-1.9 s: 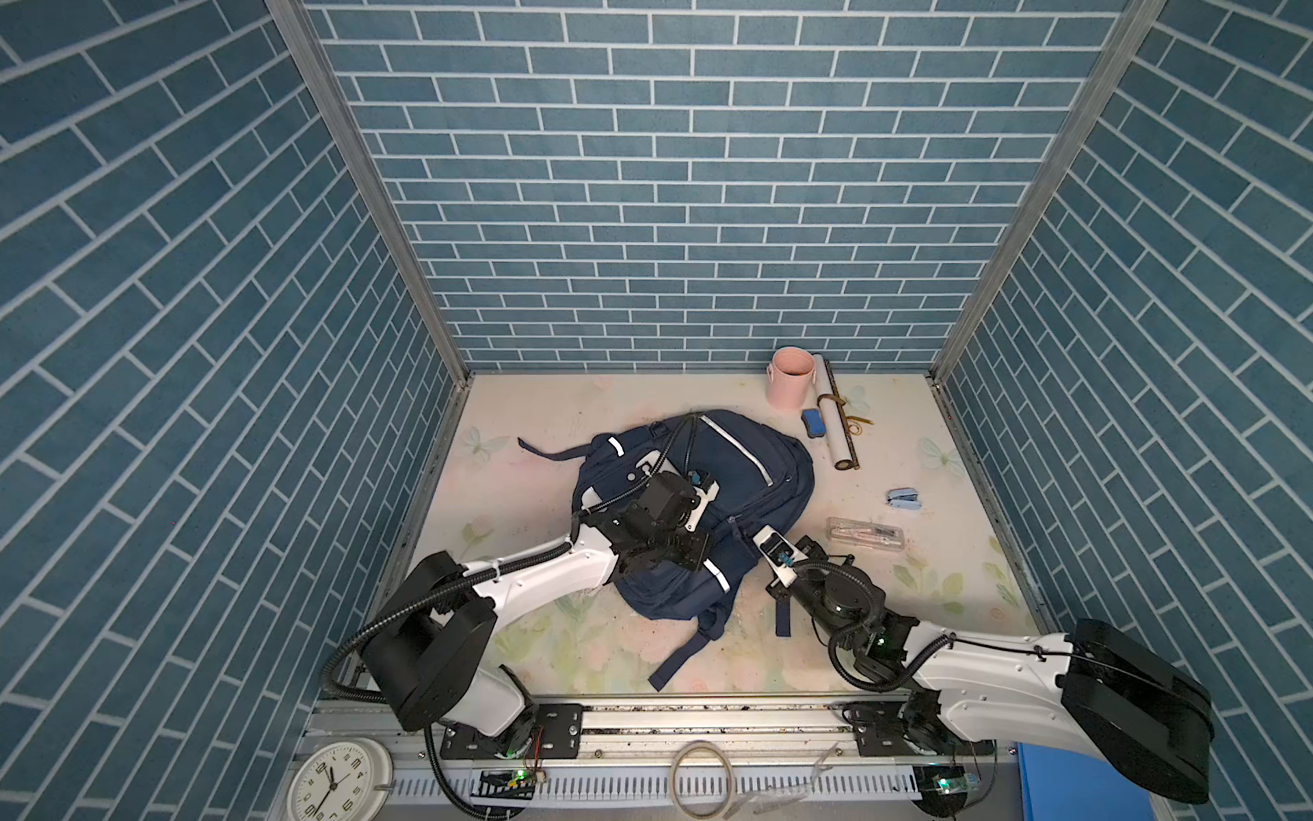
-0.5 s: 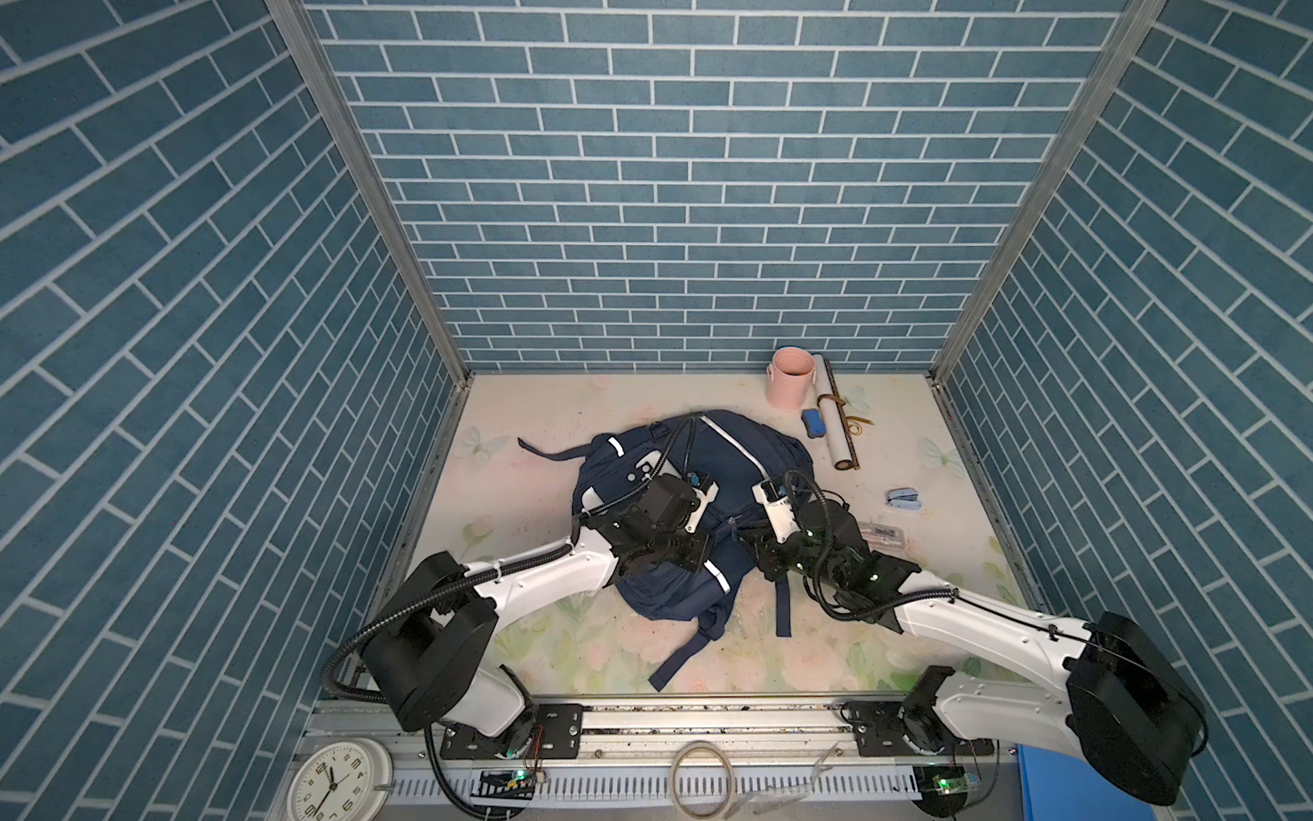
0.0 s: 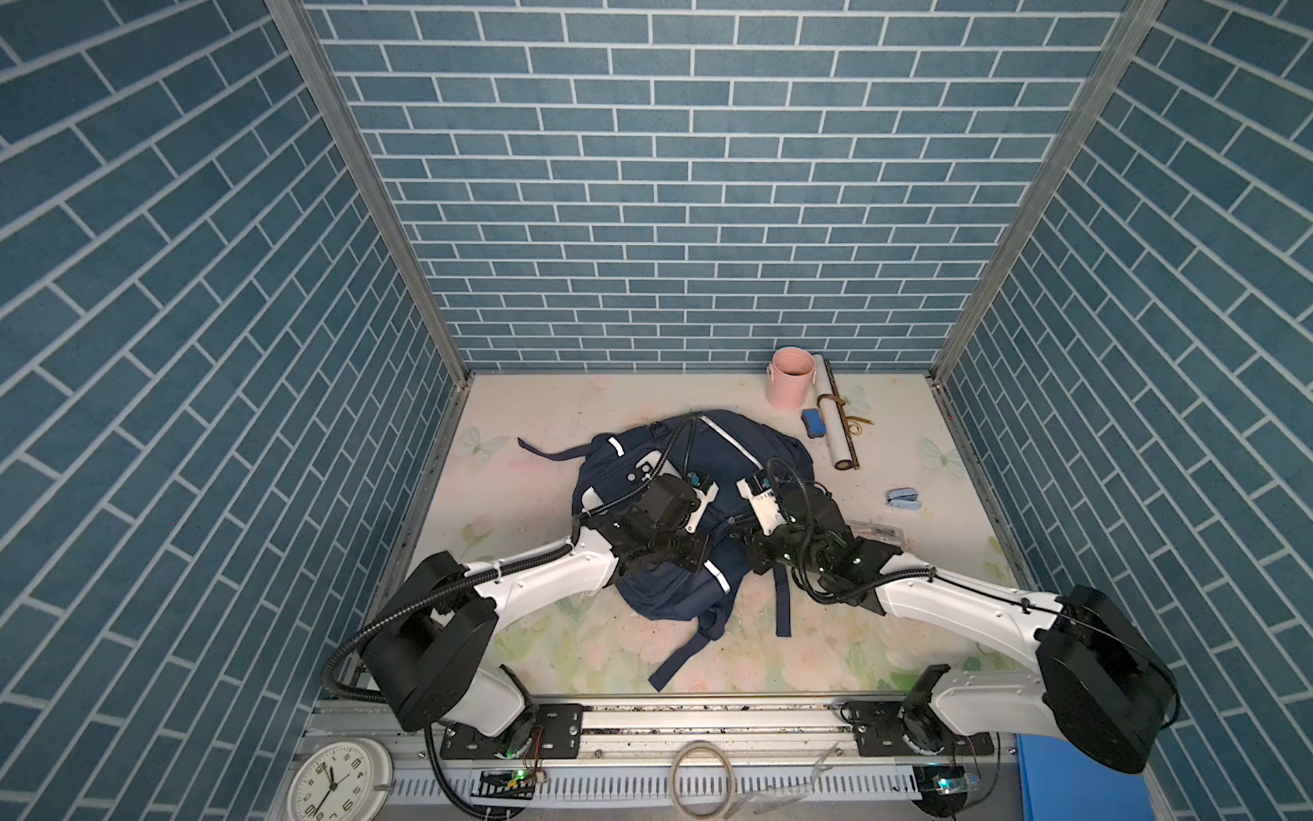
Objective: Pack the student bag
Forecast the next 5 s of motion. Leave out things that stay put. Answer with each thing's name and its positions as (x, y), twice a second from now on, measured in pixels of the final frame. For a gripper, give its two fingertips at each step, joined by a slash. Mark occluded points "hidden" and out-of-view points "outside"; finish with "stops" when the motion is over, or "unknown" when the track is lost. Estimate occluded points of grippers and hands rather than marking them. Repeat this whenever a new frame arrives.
navy blue backpack: (689, 509) (689, 509) (679, 510) (670, 507) (664, 500) (663, 499) (663, 499) (659, 500) (666, 505) (679, 496) (686, 489)
left gripper: (706, 558)/(695, 569) (706, 558)/(695, 569) (687, 567)/(676, 578) (668, 566)/(657, 576) (666, 554)/(654, 563) (712, 554)/(706, 564) (708, 554)/(704, 564) (692, 554)/(687, 564) (674, 554)/(670, 564) (646, 528)/(642, 540) (632, 515)/(629, 527)
right gripper: (730, 534)/(736, 525) (730, 534)/(736, 525) (764, 518)/(769, 509) (778, 512)/(782, 502) (762, 528)/(768, 520) (757, 550)/(763, 542) (753, 552)/(759, 544) (759, 547)/(766, 539) (773, 523)/(779, 515) (758, 531)/(764, 523) (735, 541)/(741, 532)

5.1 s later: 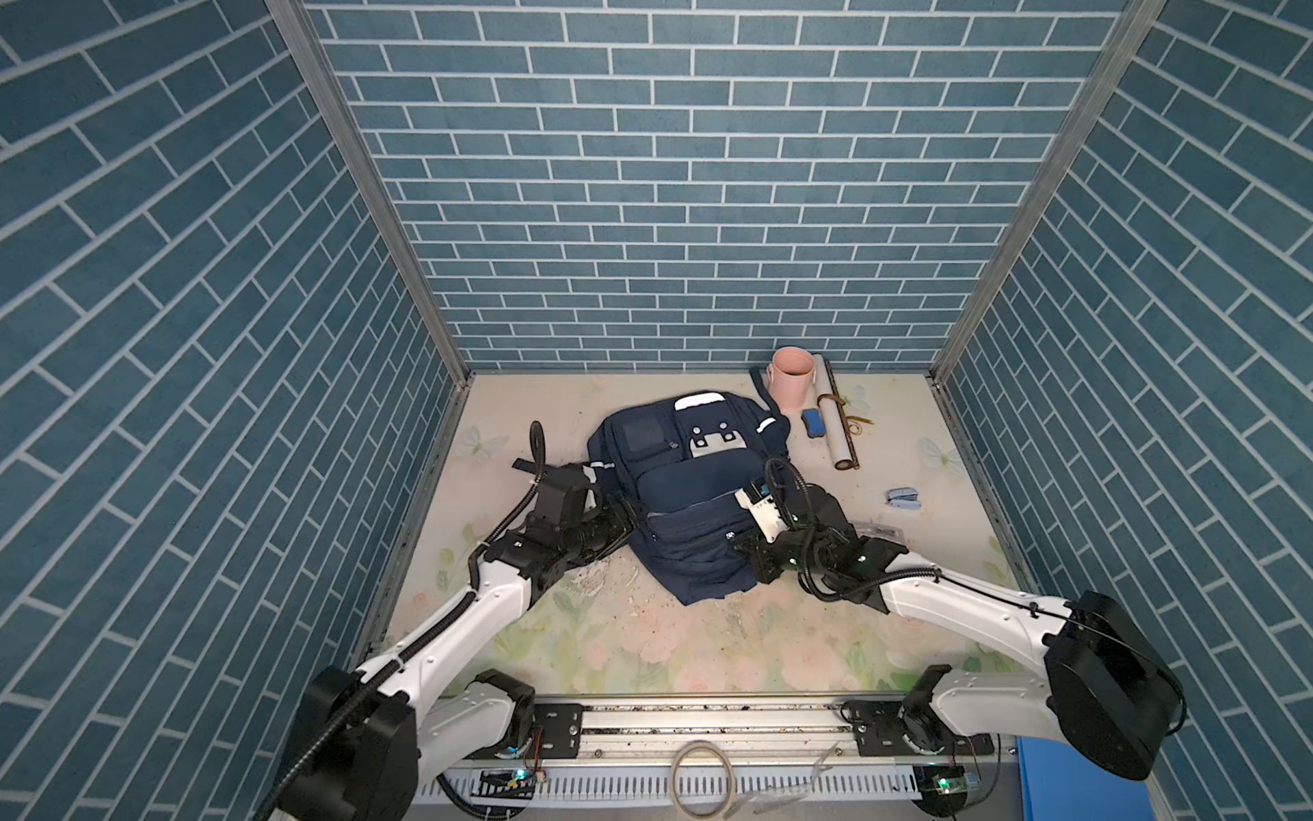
left gripper: (630, 513)/(628, 525) (652, 522)/(652, 534) (675, 531)/(677, 543) (697, 540)/(702, 552) (700, 540)/(704, 552) (681, 532)/(683, 544) (630, 525)/(626, 538) (588, 500)/(586, 513) (635, 522)/(634, 535) (665, 536)/(665, 548) (646, 550)/(642, 562)
right gripper: (730, 542)/(736, 534) (732, 543)/(739, 535) (734, 545)/(741, 536) (736, 546)/(743, 538) (736, 546)/(743, 538) (745, 540)/(751, 532) (757, 523)/(763, 515) (726, 534)/(732, 525) (725, 534)/(731, 525) (724, 534)/(730, 525) (749, 523)/(755, 515)

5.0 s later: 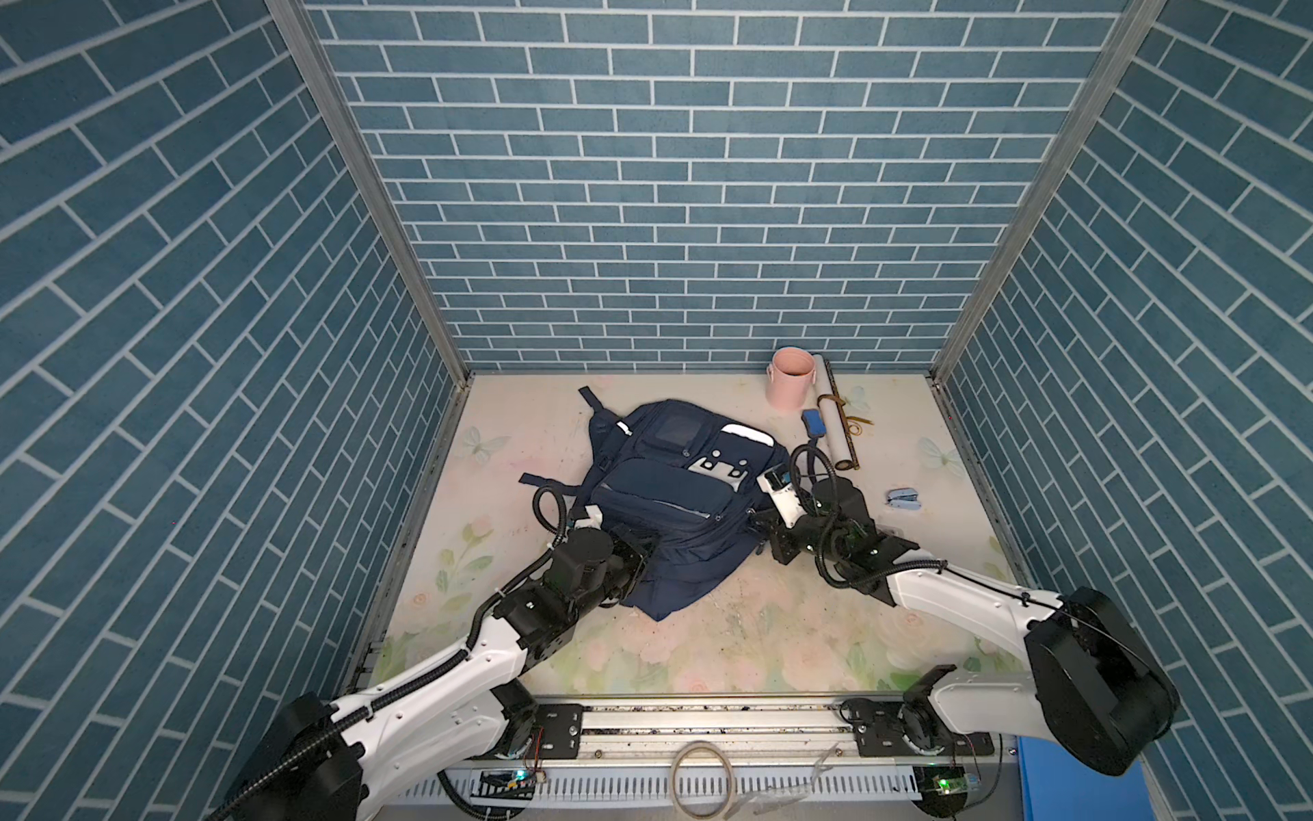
left gripper: (646, 550)/(642, 562) (646, 550)/(642, 562) (667, 527)/(667, 542) (661, 505)/(654, 523) (665, 523)/(650, 538) (697, 552)/(683, 562) (691, 546)/(677, 556) (673, 560)/(659, 571) stops
right gripper: (749, 523)/(755, 515) (753, 523)/(759, 515) (765, 491)/(771, 482) (765, 495)/(771, 486) (765, 503)/(771, 495) (763, 515)/(769, 507) (765, 517)/(771, 509) (745, 511)/(751, 503) (722, 523)/(728, 515) stops

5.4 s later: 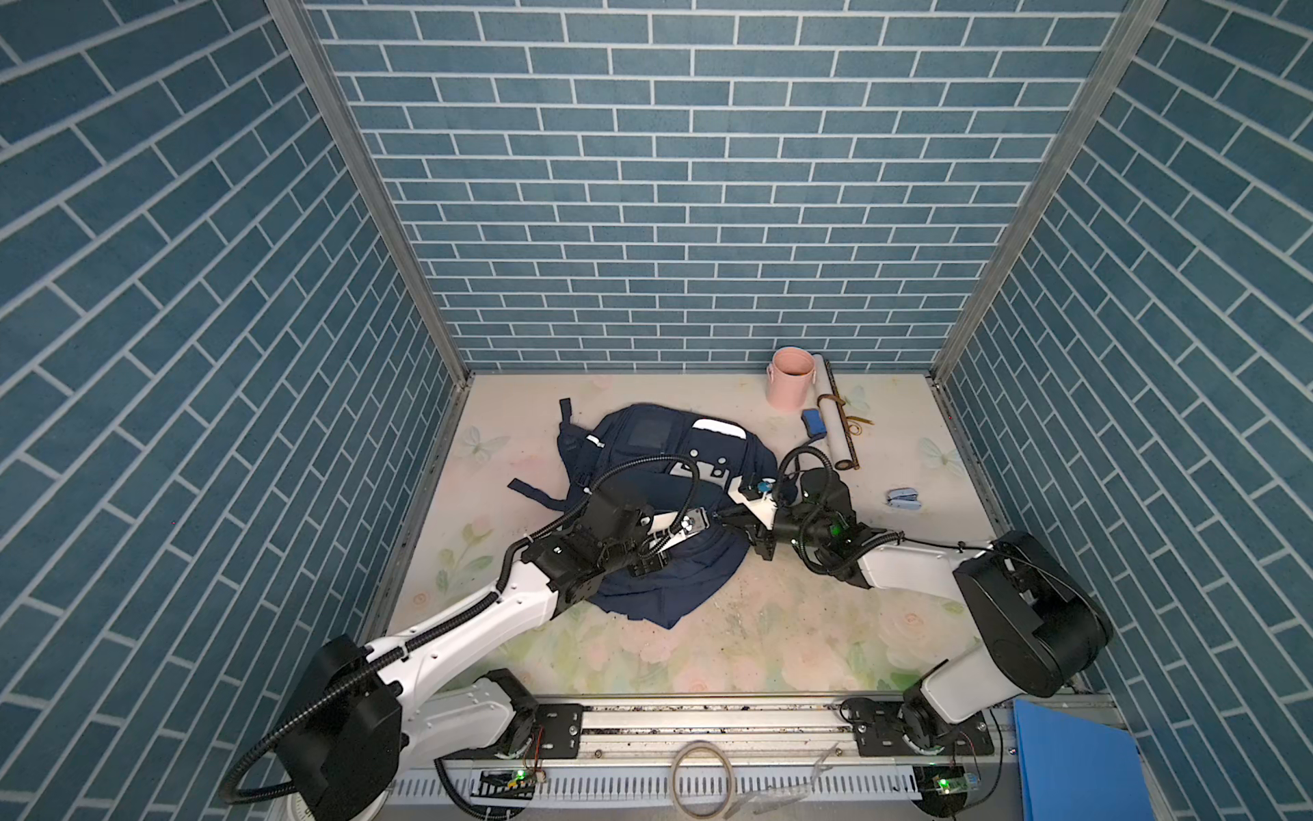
left gripper: (663, 560)/(648, 571) (681, 555)/(666, 567) (696, 558)/(681, 570) (680, 561)/(665, 573) (656, 568)/(643, 580) (648, 569)/(635, 582) (651, 562)/(639, 575) (663, 562)/(652, 575) (685, 556)/(676, 571) (710, 504)/(700, 522) (726, 493)/(715, 507)
right gripper: (718, 519)/(724, 511) (729, 514)/(735, 506) (736, 529)/(742, 521) (739, 537)/(745, 528) (741, 540)/(747, 532) (741, 534)/(747, 526) (726, 494)/(732, 486) (720, 492)/(726, 483) (715, 511)/(721, 503) (717, 528)/(723, 520) (717, 532)/(723, 523)

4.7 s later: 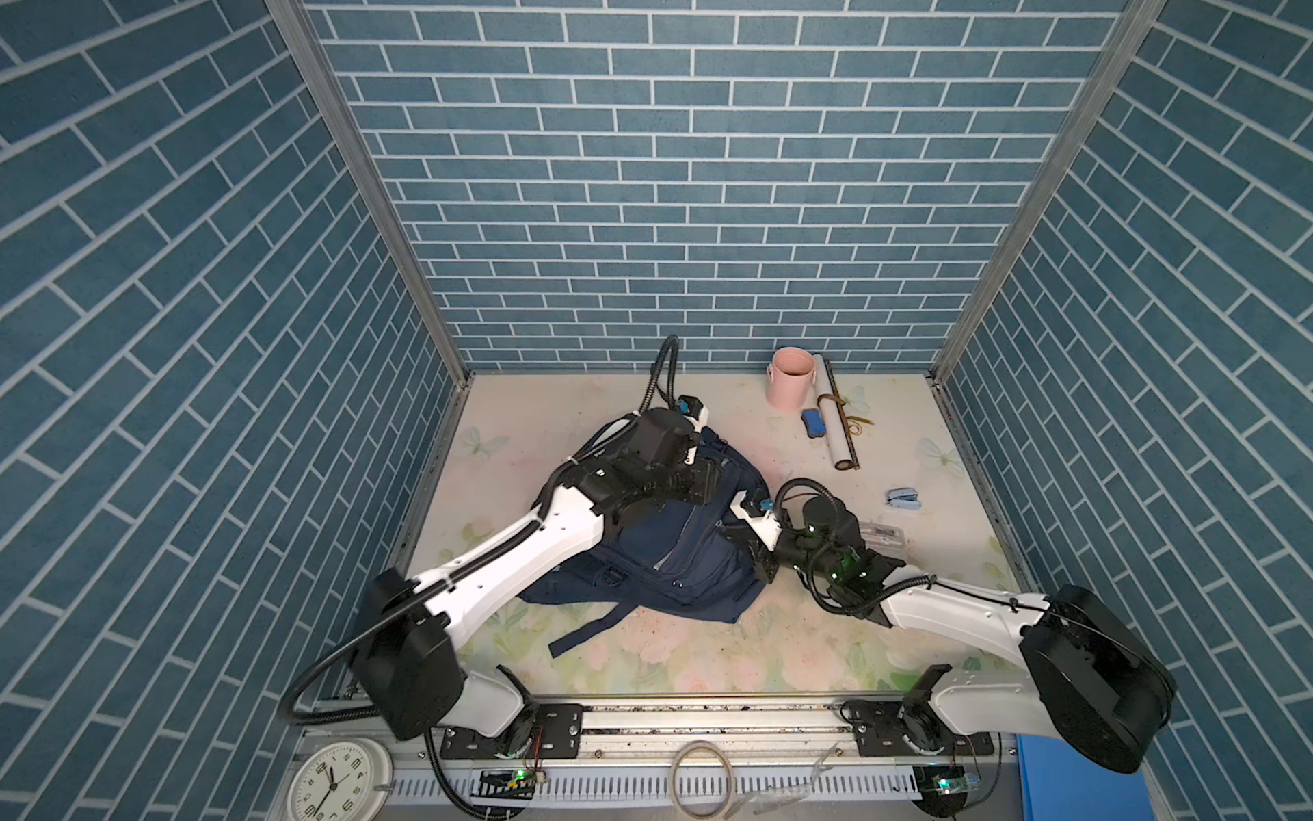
left gripper: (718, 480)/(708, 499) (730, 499)/(718, 511) (733, 500)/(721, 512) (727, 489)/(715, 502) (706, 454)/(694, 470) (700, 445)/(688, 462) (695, 450)/(683, 466) (693, 466)/(681, 484) (698, 493)/(685, 512) (704, 519)/(690, 541) (704, 534)/(690, 556)
right gripper: (718, 532)/(724, 523) (716, 532)/(722, 523) (723, 530)/(730, 522) (733, 539)/(740, 530) (748, 567)/(756, 557) (729, 574)/(737, 564) (724, 565)/(732, 554) (763, 553)/(771, 539) (801, 536)/(806, 519) (838, 520)/(841, 499) (850, 523)/(856, 499)

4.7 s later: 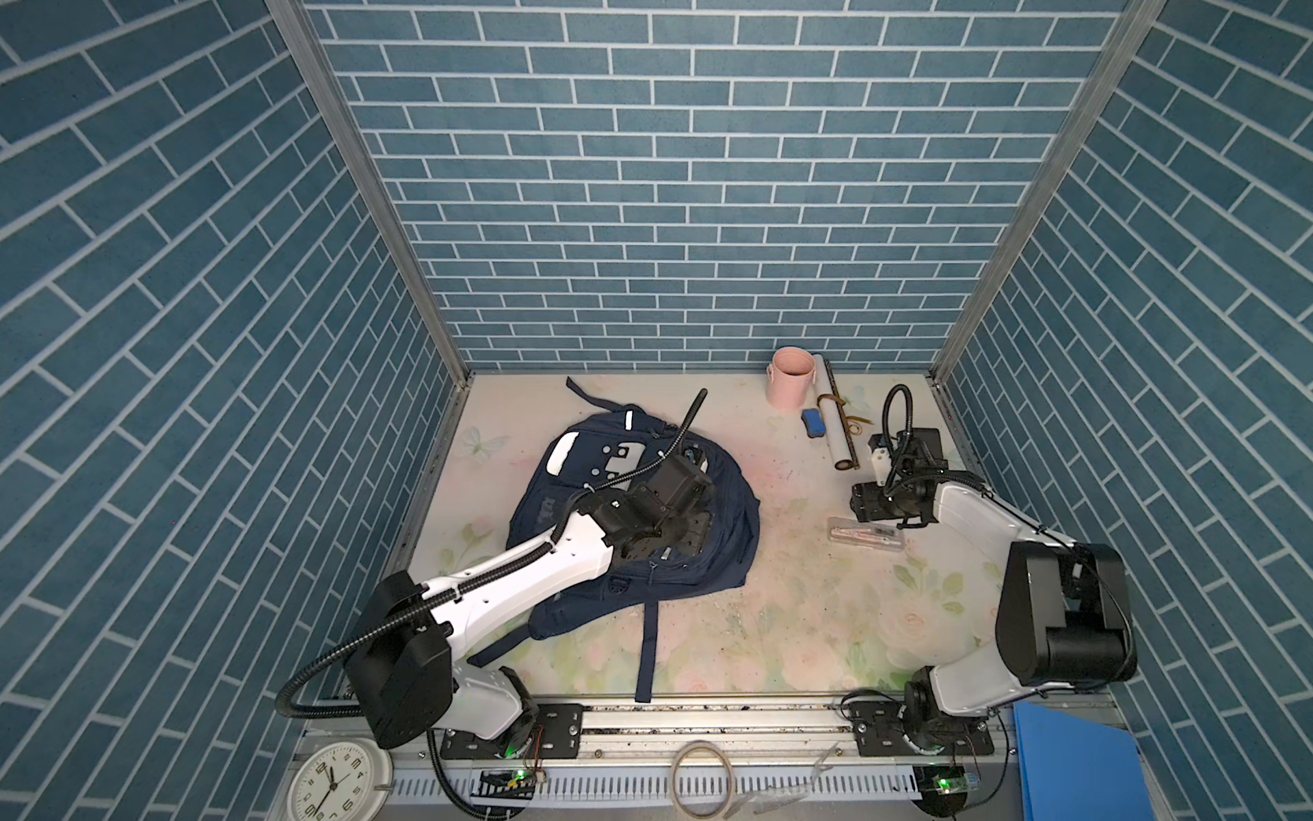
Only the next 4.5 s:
clear pencil case: (864, 534) (865, 550) (864, 565) (863, 572) (864, 575) (859, 573) (849, 570) (818, 535) (715, 499) hidden
left gripper: (706, 530)/(691, 552) (702, 538)/(688, 559) (700, 544)/(686, 564) (703, 547)/(688, 568) (705, 549)/(690, 572) (709, 553)/(694, 576) (703, 551)/(688, 573) (677, 542)/(665, 559) (671, 540)/(659, 556) (666, 540)/(654, 556)
right gripper: (853, 513)/(856, 491) (848, 532)/(856, 507) (842, 548)/(856, 521) (838, 558)/(850, 531) (835, 568)/(845, 539) (837, 567)/(849, 545) (834, 565)/(848, 548) (806, 529)/(821, 517) (706, 496)/(720, 487) (673, 481)/(688, 472)

